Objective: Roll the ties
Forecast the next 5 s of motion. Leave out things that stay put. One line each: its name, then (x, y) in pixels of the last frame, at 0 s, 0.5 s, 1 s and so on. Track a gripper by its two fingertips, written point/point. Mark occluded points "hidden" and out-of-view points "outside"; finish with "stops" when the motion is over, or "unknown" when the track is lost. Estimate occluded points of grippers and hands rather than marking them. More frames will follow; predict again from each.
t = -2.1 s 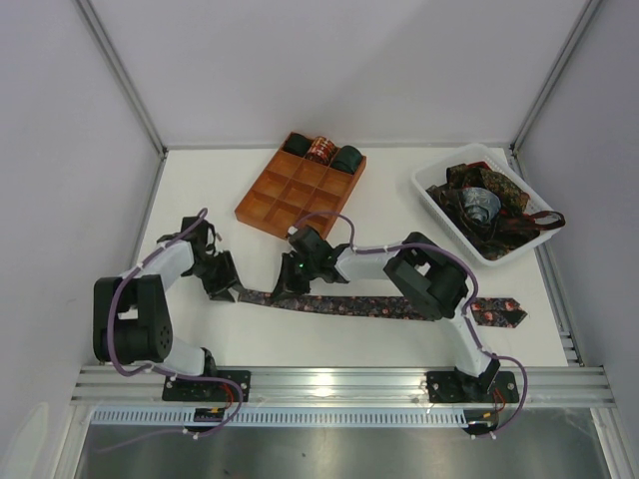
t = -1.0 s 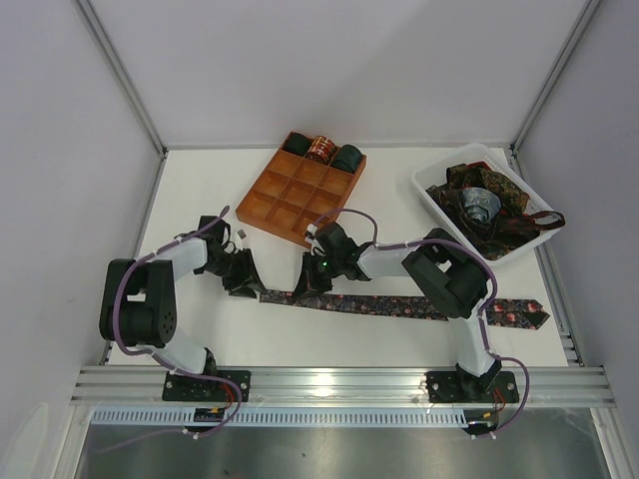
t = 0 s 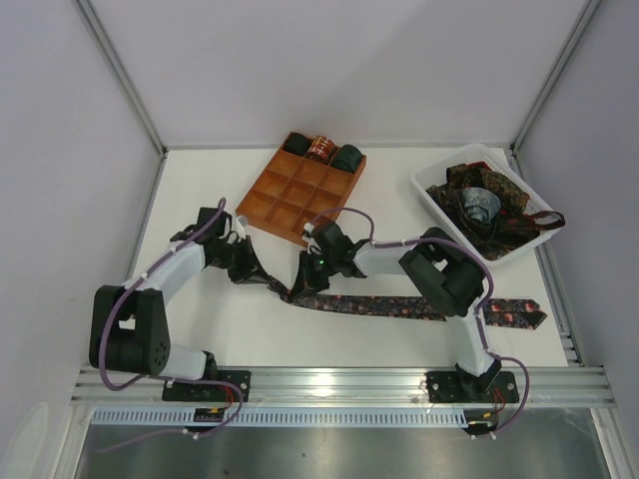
robot's left gripper: (270, 280)/(270, 280) (290, 284)/(290, 284) (294, 284)/(294, 284) (302, 292)/(302, 292) (307, 292)/(307, 292) (311, 291)/(315, 290) (313, 297)/(317, 295) (312, 298)/(316, 296) (313, 298)/(317, 296) (301, 289)/(310, 285) (290, 296)/(300, 290)
robot's right gripper: (293, 296)/(293, 296) (289, 295)/(289, 295) (302, 291)/(302, 291) (319, 291)/(319, 291) (324, 292)/(324, 292) (327, 288)/(327, 288) (326, 288)/(326, 288) (317, 294)/(317, 294) stops

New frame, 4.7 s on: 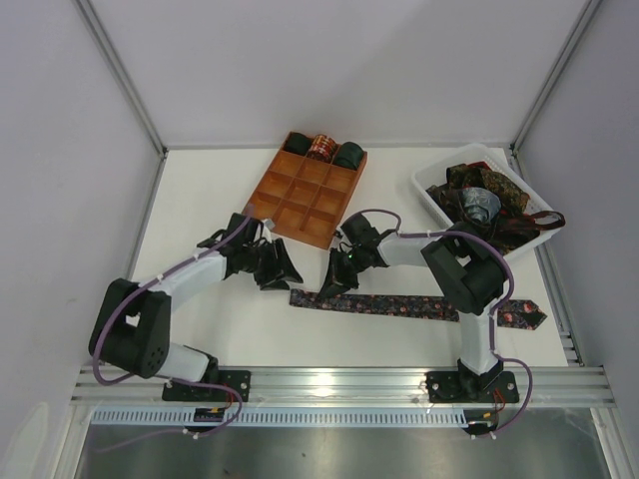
robot's left gripper: (289, 287)/(301, 281) (288, 300)/(299, 294) (291, 301)/(302, 296) (295, 301)/(298, 299) (296, 300)/(296, 300) (295, 299)/(295, 299) (294, 299)/(294, 299) (293, 298)/(293, 298) (299, 293)/(299, 293) (313, 293)/(313, 293) (316, 296)/(316, 296)
robot's right gripper: (320, 297)/(320, 297) (321, 297)/(321, 297) (321, 297)/(321, 297) (320, 297)/(320, 297) (313, 292)/(313, 292) (312, 292)/(312, 292) (312, 292)/(312, 292) (318, 301)/(318, 301) (313, 300)/(313, 300) (307, 301)/(307, 301) (317, 296)/(317, 296)

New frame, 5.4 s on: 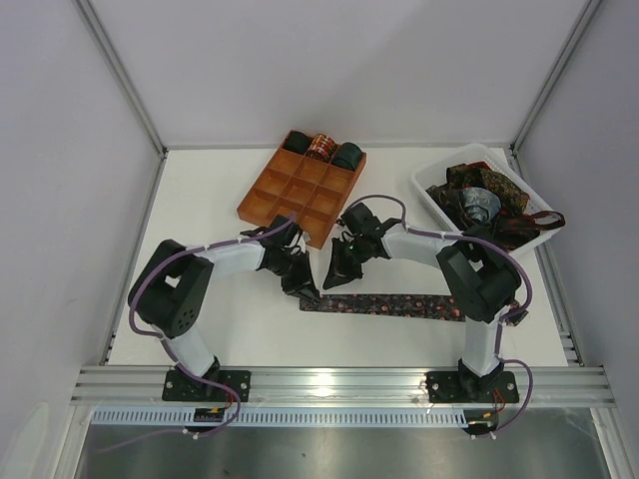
robot's left gripper: (318, 300)/(318, 300) (322, 300)/(327, 298) (321, 303)/(329, 300) (321, 304)/(330, 301) (318, 302)/(331, 298) (303, 306)/(320, 301) (302, 310)/(319, 303) (306, 310)/(320, 303) (313, 310)/(315, 310) (319, 304)/(321, 304) (331, 307)/(333, 306)
robot's right gripper: (325, 287)/(325, 287) (327, 286)/(327, 286) (323, 286)/(323, 286) (327, 299)/(327, 299) (331, 305)/(331, 305) (332, 306)/(332, 306) (332, 307)/(332, 307) (332, 307)/(332, 307) (331, 307)/(331, 307) (332, 308)/(332, 308) (334, 313)/(334, 313)

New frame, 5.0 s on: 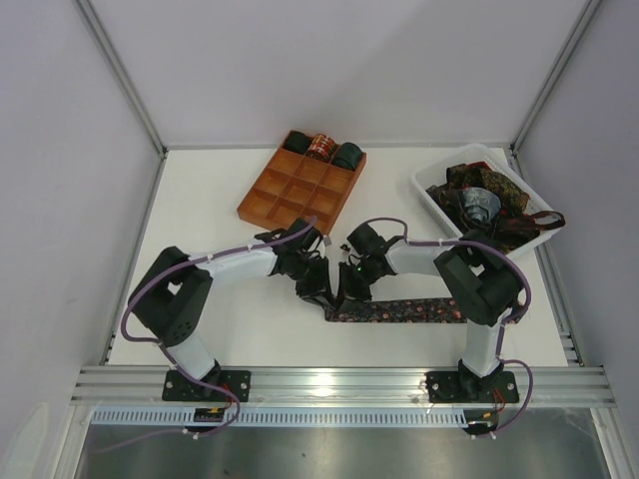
robot's left gripper: (332, 307)/(334, 307) (339, 310)/(341, 310) (344, 313)/(346, 312) (345, 313)/(357, 312) (350, 312)/(367, 310) (353, 313)/(368, 311) (350, 310)/(369, 310) (336, 269)/(353, 294) (353, 289)/(360, 320) (358, 297)/(364, 328) (362, 300)/(367, 324)
robot's right gripper: (334, 313)/(334, 313) (341, 314)/(341, 314) (352, 304)/(352, 304) (355, 301)/(355, 301) (365, 297)/(365, 297) (360, 300)/(360, 300) (364, 310)/(364, 310) stops

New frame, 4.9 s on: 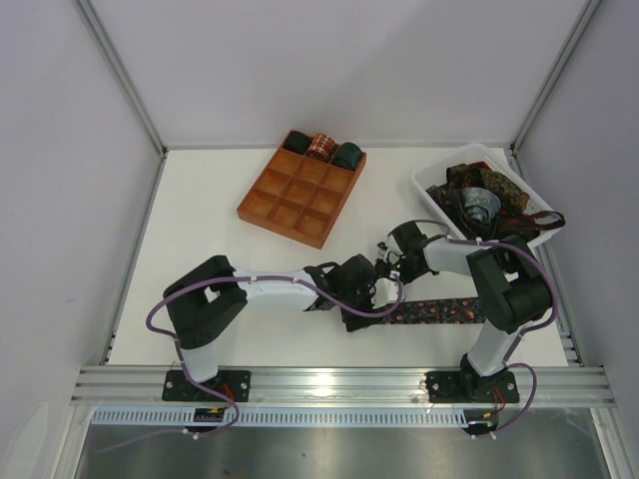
dark floral tie: (436, 311) (436, 308) (435, 306) (435, 306) (435, 306) (435, 306) (431, 306) (424, 306) (415, 306) stops
robot's left gripper: (362, 299)/(367, 325) (362, 304)/(365, 317) (353, 293)/(362, 324) (327, 270)/(349, 279) (326, 305)/(349, 300) (342, 310)/(358, 307) (347, 309)/(347, 309) (334, 308)/(334, 308) (325, 306)/(325, 306) (329, 301)/(329, 301) (338, 301)/(338, 301)
robot's right gripper: (365, 309)/(365, 309) (364, 308)/(364, 308) (363, 307)/(363, 307) (364, 307)/(364, 307) (364, 308)/(364, 308) (364, 308)/(364, 308) (363, 308)/(363, 308) (352, 306)/(352, 306) (344, 306)/(344, 306) (335, 302)/(335, 302) (336, 302)/(336, 302)

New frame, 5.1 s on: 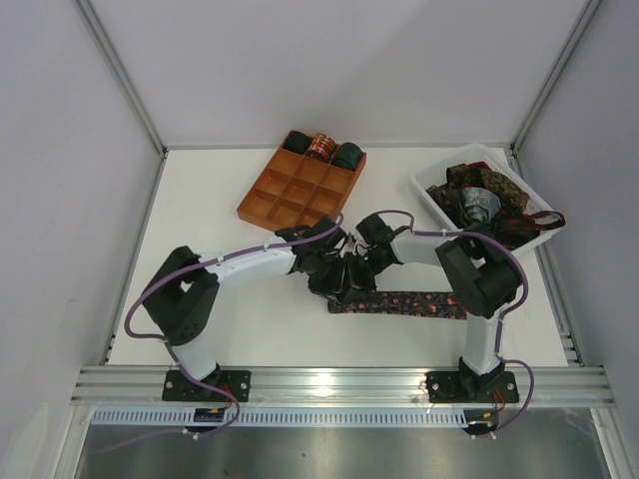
dark floral tie: (417, 303) (423, 303) (429, 303) (436, 303) (441, 302) (444, 301) (445, 301) (445, 302) (444, 302) stops
robot's left gripper: (340, 302)/(340, 302) (350, 302)/(350, 302) (357, 303)/(357, 303) (366, 304)/(366, 304) (369, 304)/(386, 305) (373, 304)/(391, 306) (374, 303)/(393, 306) (376, 303)/(394, 306) (361, 294)/(383, 297) (352, 302)/(372, 300) (363, 301)/(363, 301)
robot's right gripper: (338, 303)/(338, 303) (345, 304)/(345, 304) (356, 303)/(356, 303) (366, 302)/(366, 302) (378, 296)/(378, 296) (382, 292)/(382, 292) (386, 299)/(386, 299) (382, 296)/(382, 296) (382, 299)/(382, 299) stops

